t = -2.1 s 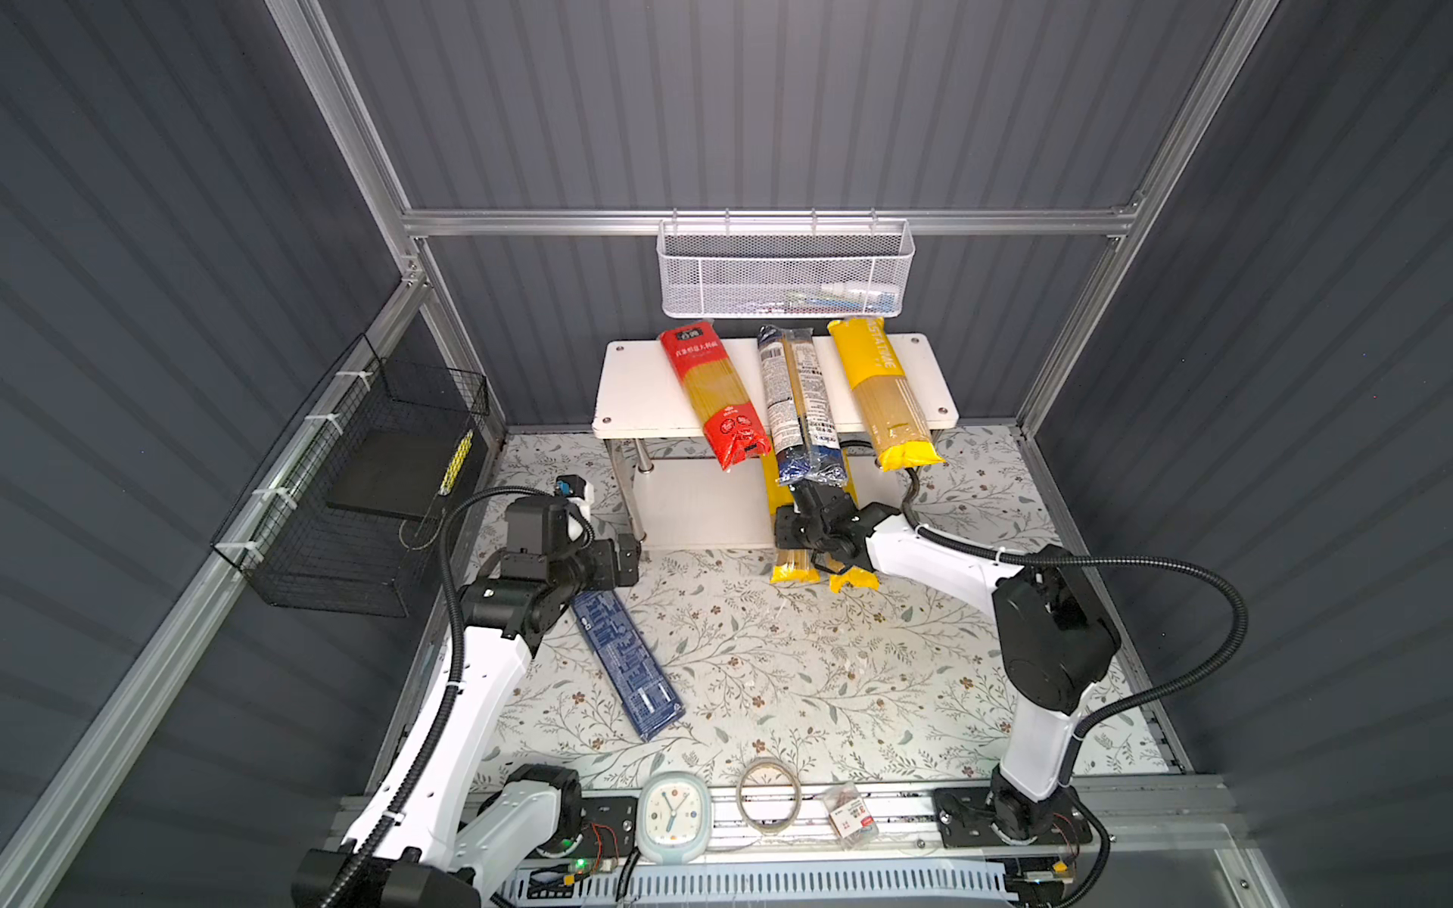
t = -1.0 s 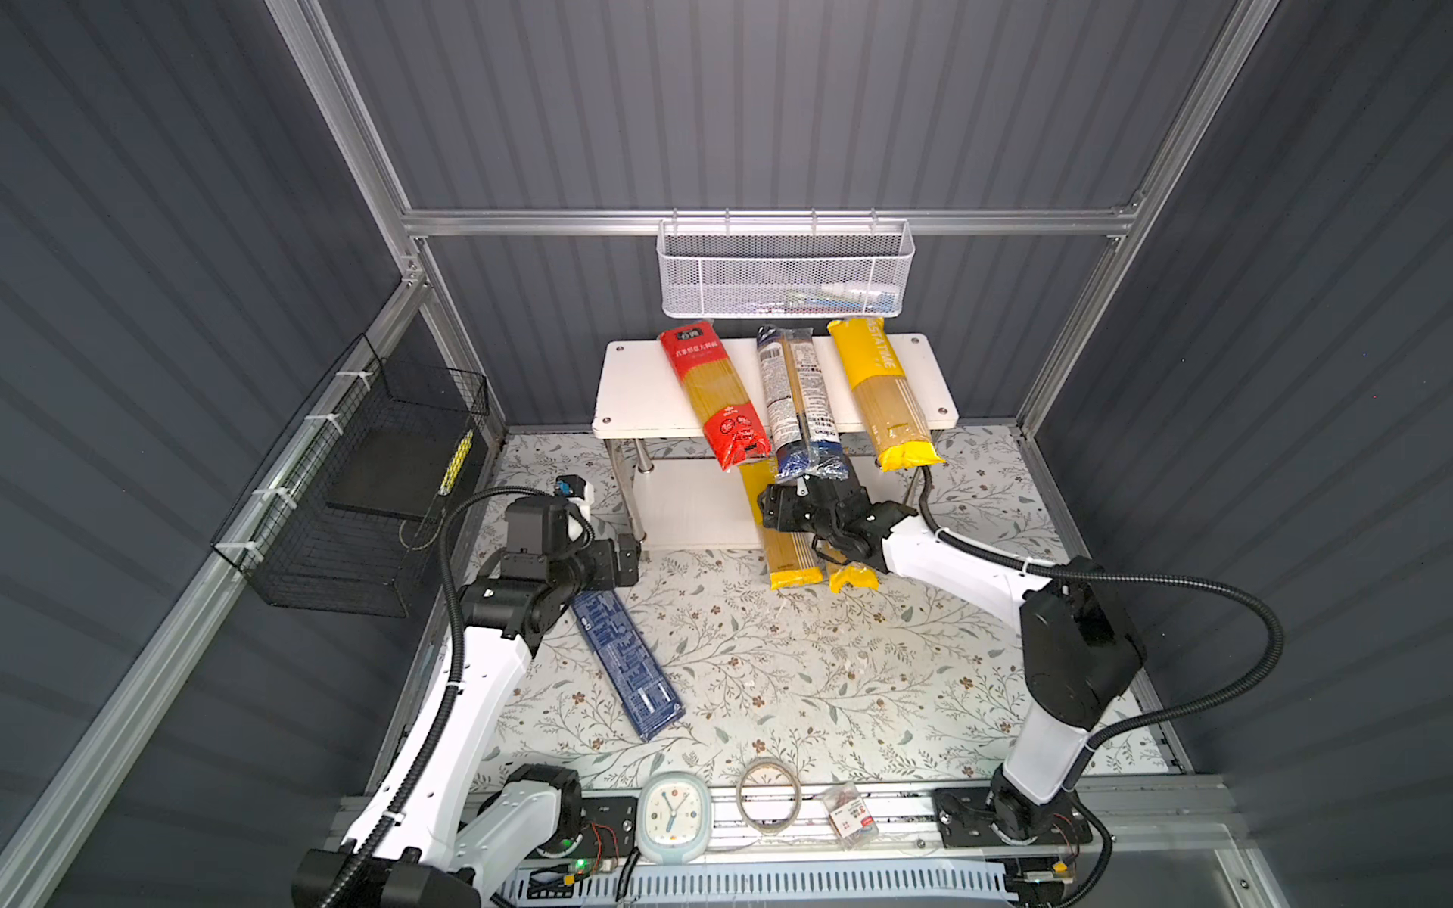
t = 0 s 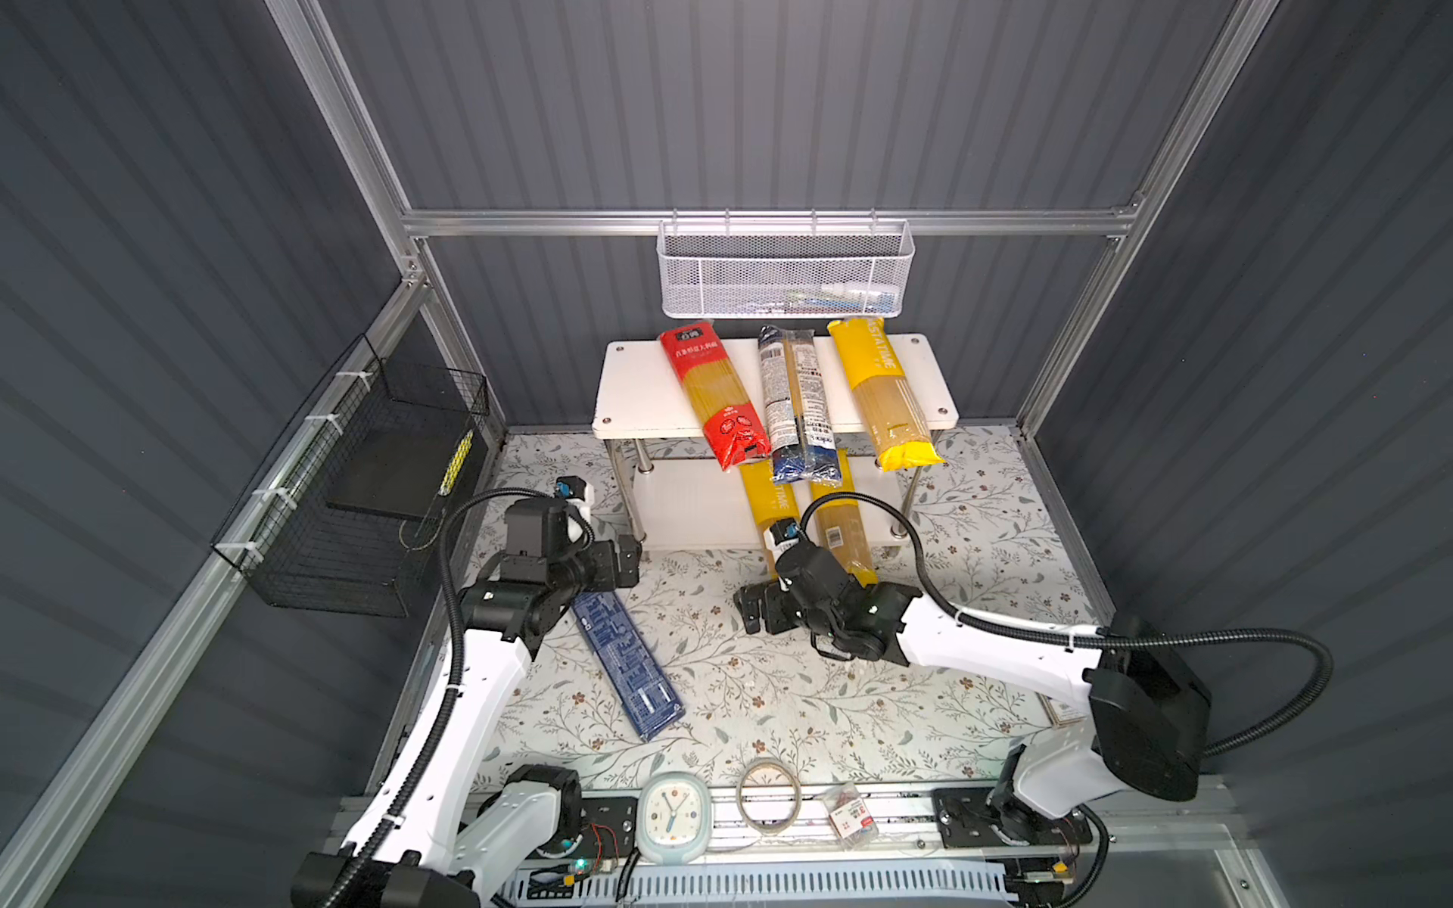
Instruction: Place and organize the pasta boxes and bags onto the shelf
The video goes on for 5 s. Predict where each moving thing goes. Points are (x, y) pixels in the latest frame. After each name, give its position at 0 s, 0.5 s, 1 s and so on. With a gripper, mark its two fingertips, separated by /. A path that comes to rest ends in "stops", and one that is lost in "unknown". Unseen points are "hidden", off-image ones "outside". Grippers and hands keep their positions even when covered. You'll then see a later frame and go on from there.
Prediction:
blue pasta box: (627, 661) (627, 661) (627, 661) (627, 661) (627, 661) (627, 661) (627, 661) (628, 661) (635, 663) (657, 655) (685, 642)
robot's left gripper: (579, 550)/(639, 547) (585, 566)/(643, 562) (560, 598)/(622, 583) (550, 592)/(615, 582) stops
robot's right gripper: (736, 597)/(788, 583) (741, 624)/(793, 600) (713, 681)/(759, 645) (637, 736)/(686, 691) (619, 726)/(670, 683) (628, 730)/(676, 686) (629, 728)/(676, 685) (631, 726)/(677, 683) (647, 721)/(687, 684) (670, 712)/(707, 679) (696, 693)/(732, 666)

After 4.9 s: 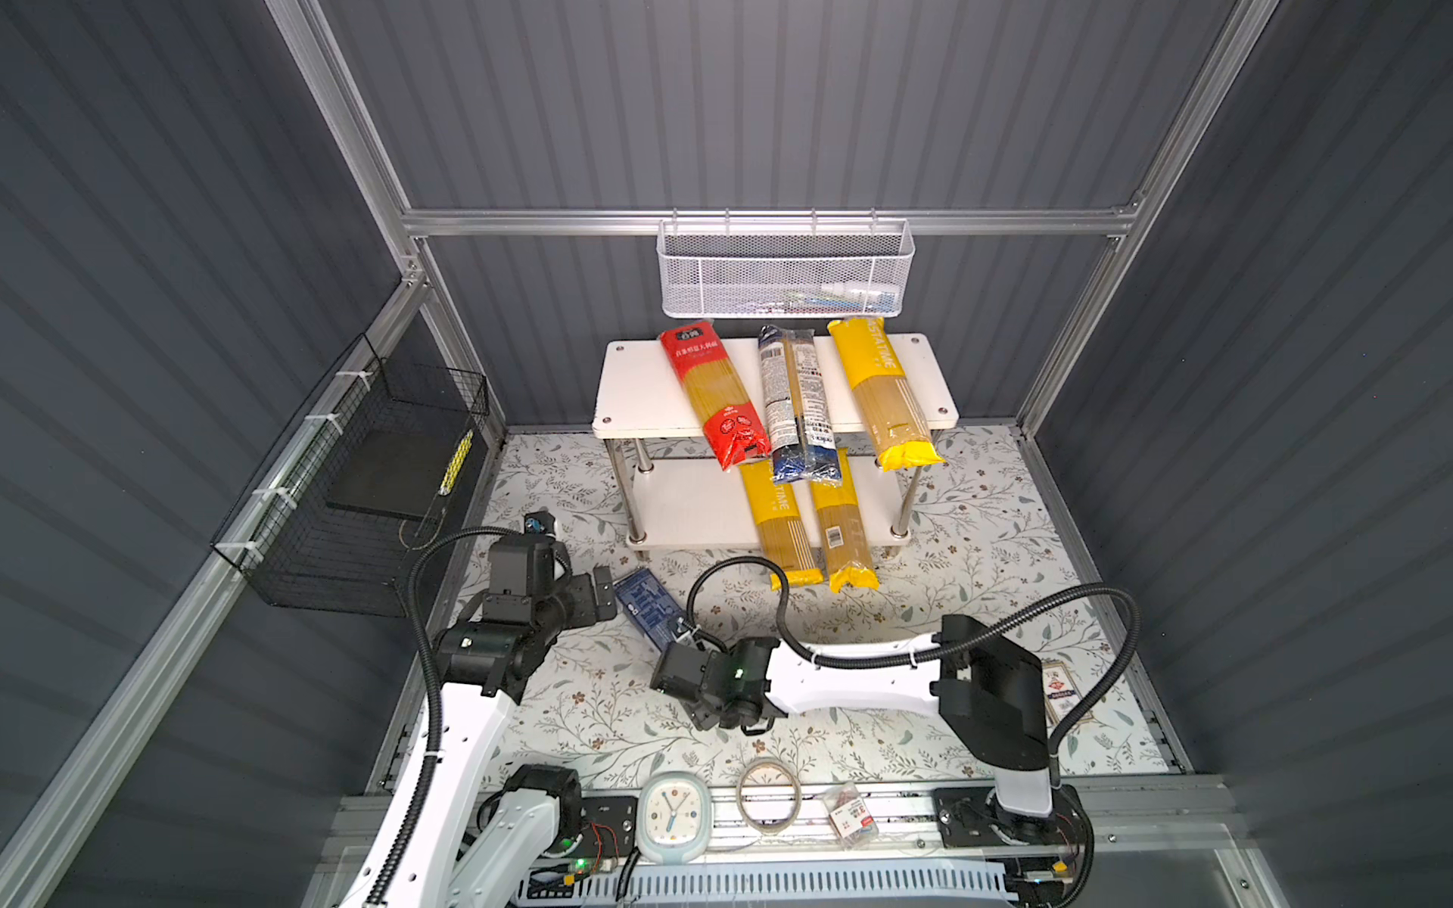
blue pasta box: (681, 642) (713, 642) (731, 656) (725, 652) (724, 651) (725, 651) (728, 651) (731, 650) (735, 645) (741, 625) (749, 631)
robot's right gripper: (693, 696)/(729, 669) (721, 692)/(756, 669) (730, 677)/(763, 655) (741, 714)/(776, 687) (717, 718)/(765, 679) (704, 683)/(752, 650) (698, 679)/(745, 646) (709, 668)/(742, 646) (721, 658)/(746, 641) (721, 617)/(751, 604) (696, 596)/(739, 581)

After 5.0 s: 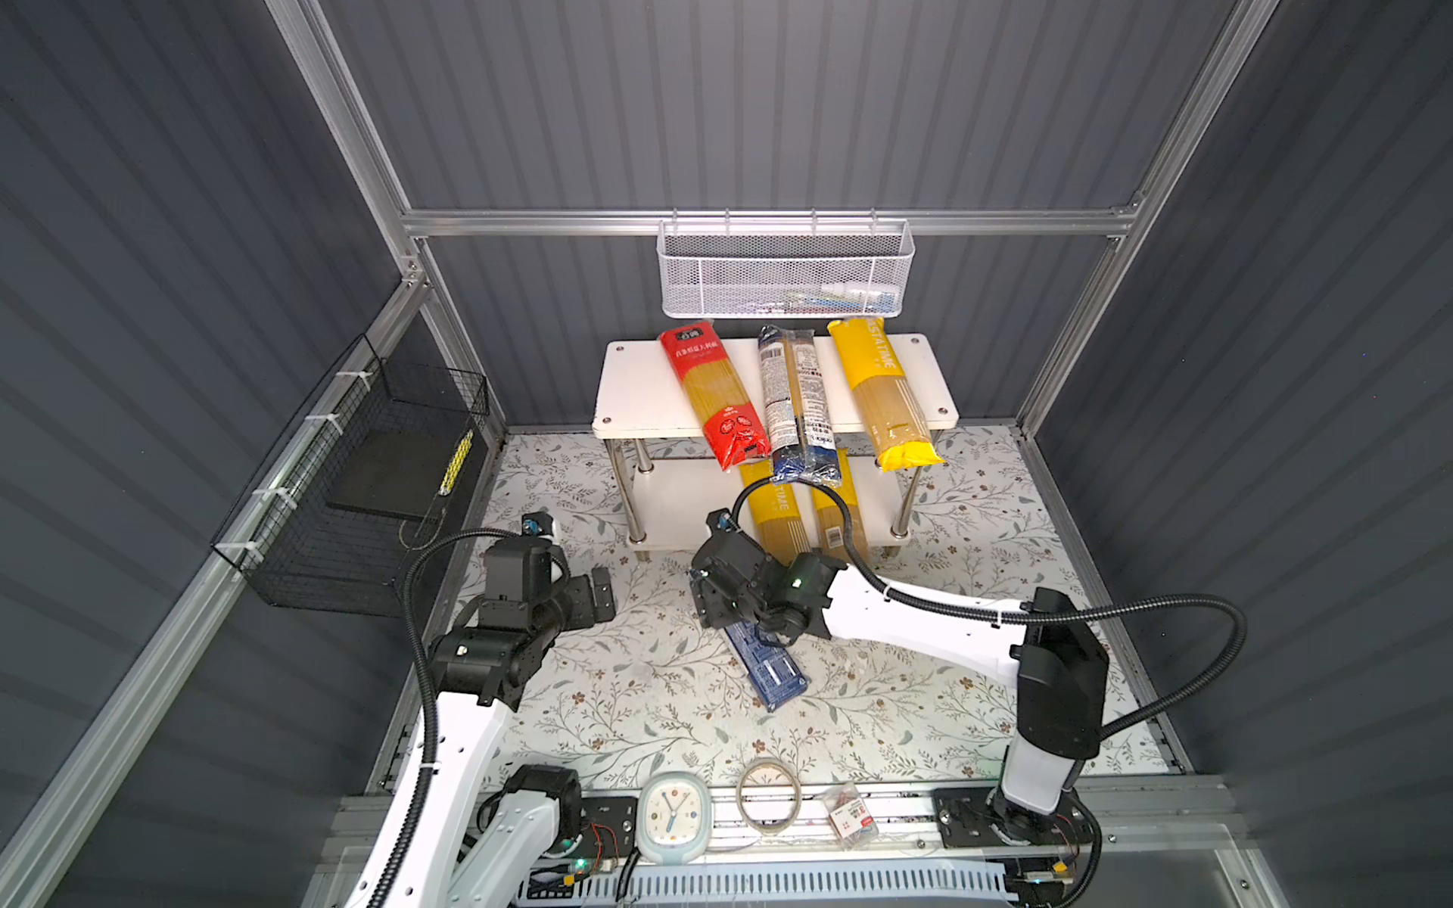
blue pasta box: (749, 631) (749, 631) (749, 631) (749, 631) (749, 631) (746, 628) (744, 631) (730, 586) (720, 551) (713, 524) (705, 509)
robot's left gripper: (541, 589)/(607, 580) (541, 589)/(607, 580) (543, 589)/(609, 580) (567, 585)/(629, 580) stops
robot's right gripper: (696, 596)/(739, 581) (715, 654)/(766, 627) (719, 658)/(769, 631) (734, 655)/(782, 625) (725, 661)/(772, 631) (738, 645)/(754, 636) (742, 660)/(758, 650) (718, 606)/(735, 599) (705, 548)/(722, 544) (701, 534)/(718, 532) (683, 496)/(714, 495)

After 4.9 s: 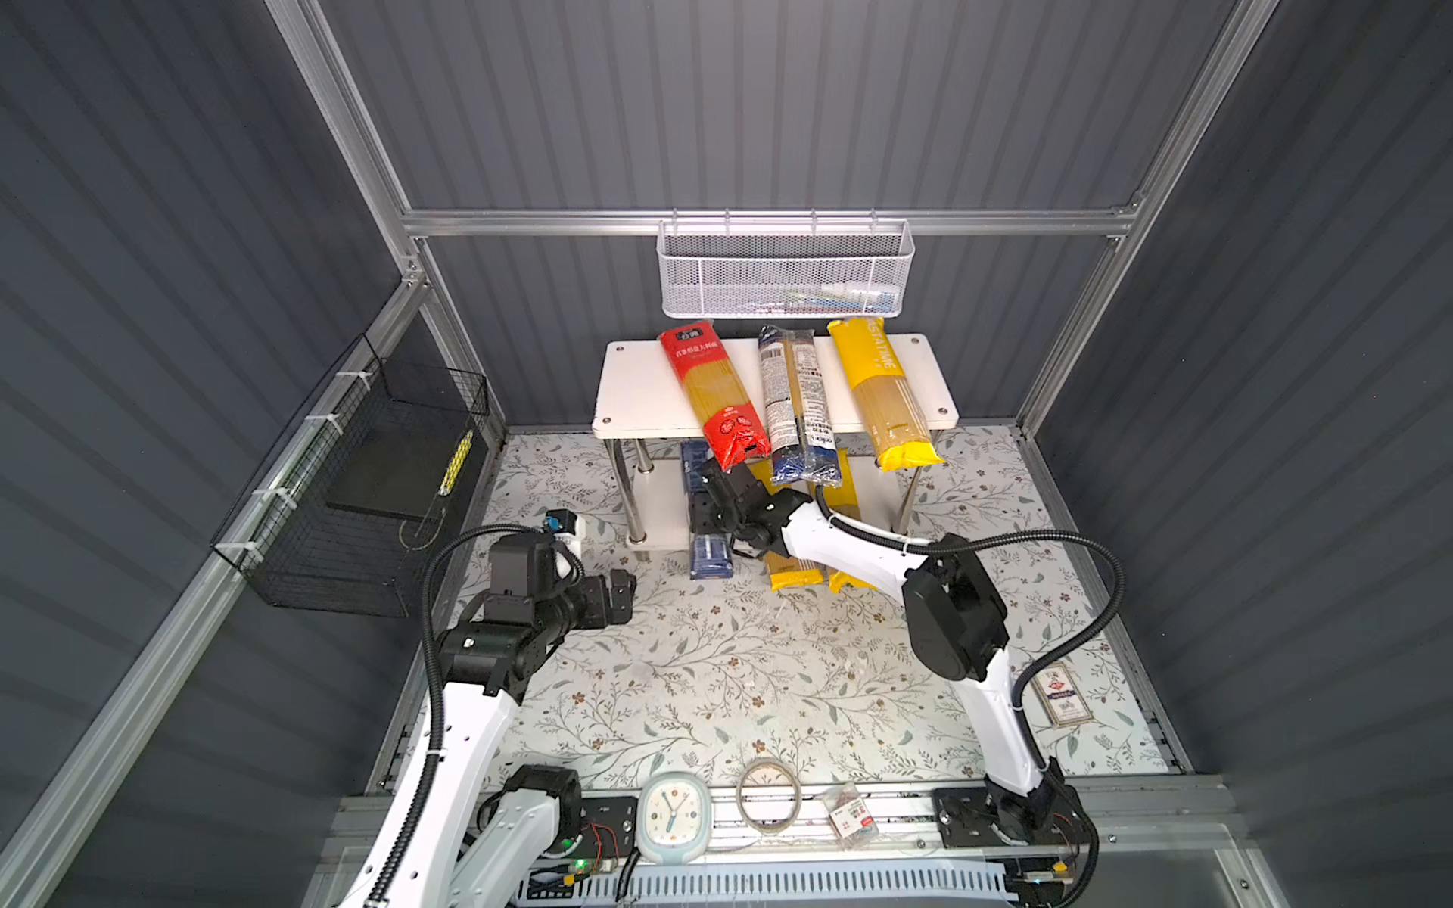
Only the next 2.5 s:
robot's left gripper: (572, 584)/(634, 581) (572, 584)/(633, 581) (568, 584)/(630, 580) (546, 553)/(607, 535) (538, 572)/(595, 564) (560, 563)/(614, 557)
robot's right gripper: (688, 508)/(717, 507) (673, 504)/(712, 502) (687, 578)/(731, 563) (872, 549)/(926, 547) (949, 556)/(1008, 566) (948, 548)/(1004, 555)

